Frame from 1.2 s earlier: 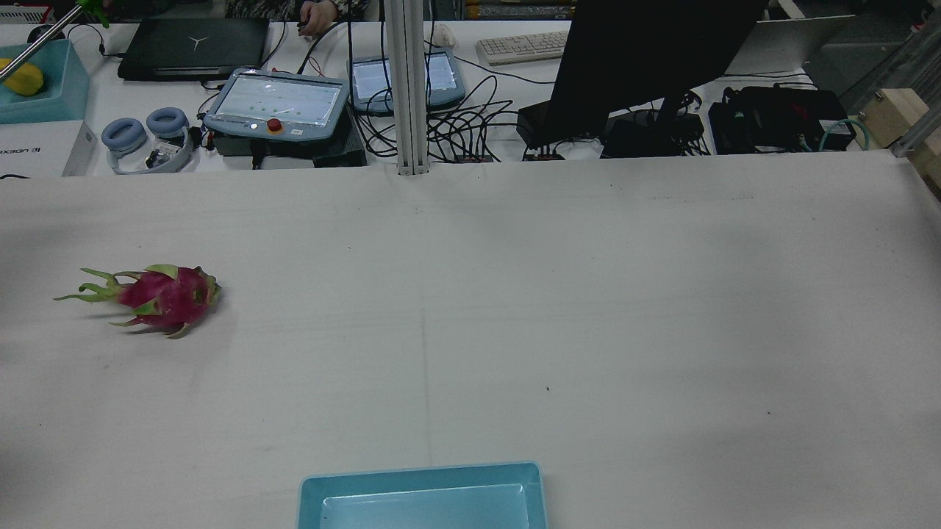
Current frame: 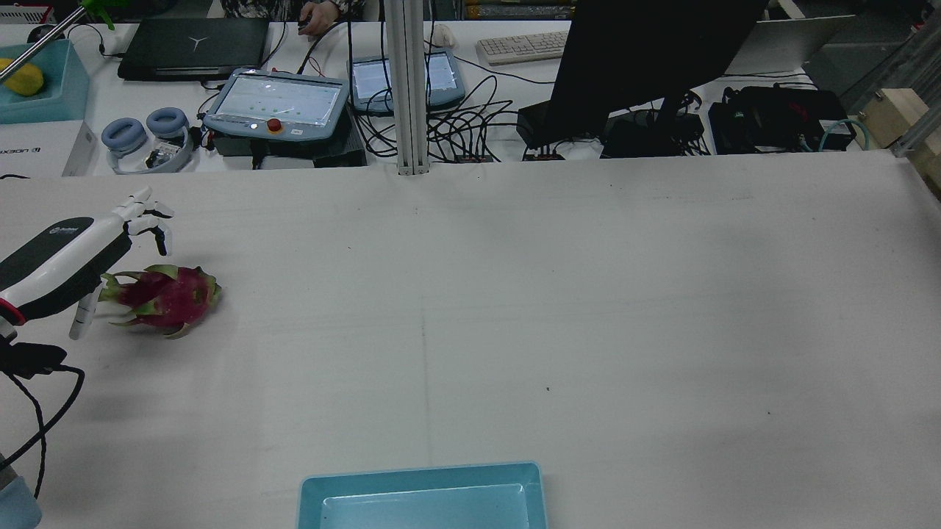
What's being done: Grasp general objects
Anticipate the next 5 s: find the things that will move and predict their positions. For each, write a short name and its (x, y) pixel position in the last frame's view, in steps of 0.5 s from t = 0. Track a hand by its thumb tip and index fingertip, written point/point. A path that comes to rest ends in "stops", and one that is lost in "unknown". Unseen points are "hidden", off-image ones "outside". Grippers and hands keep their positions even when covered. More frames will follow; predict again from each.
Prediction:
pink dragon fruit: (163, 298) (163, 298) (163, 298) (163, 298) (163, 298) (163, 298) (164, 300) (155, 306) (150, 308) (154, 309) (175, 316)
white five-fingered robot hand: (73, 336)/(163, 254) (87, 342)/(194, 243) (91, 347)/(195, 249) (101, 353)/(201, 259) (119, 357)/(210, 272) (137, 360)/(219, 284) (139, 357)/(210, 290) (133, 360)/(193, 295) (131, 367)/(187, 301) (133, 369)/(190, 301) (146, 374)/(205, 305)

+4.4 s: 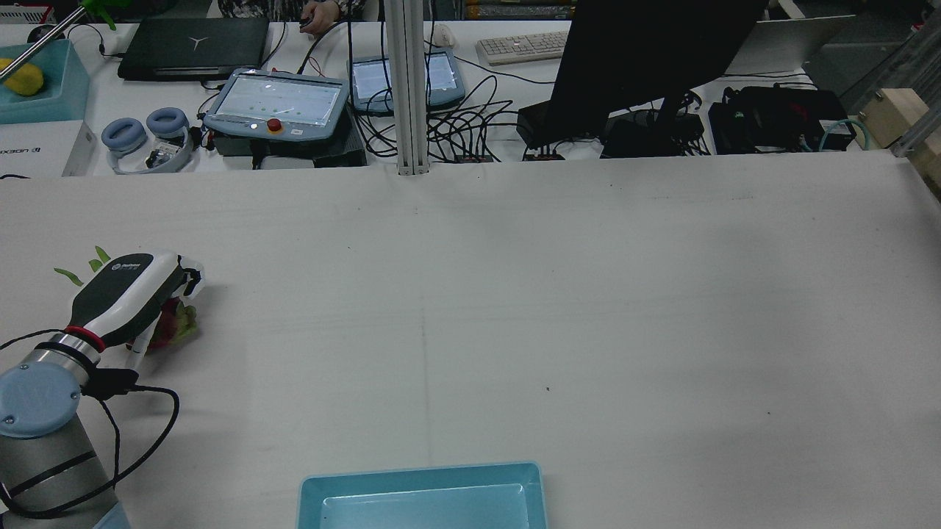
pink dragon fruit: (148, 307) (169, 314) (190, 322) (223, 337) (274, 364) (330, 413) (392, 484) (432, 520) (443, 525) stops
white five-fingered robot hand: (129, 367)/(187, 300) (142, 372)/(201, 304) (155, 378)/(216, 309) (177, 391)/(238, 320) (212, 418)/(269, 341) (258, 457)/(314, 397) (316, 509)/(369, 488) (352, 528)/(433, 527) (363, 528)/(465, 528) (368, 528)/(479, 528) (368, 528)/(486, 528)

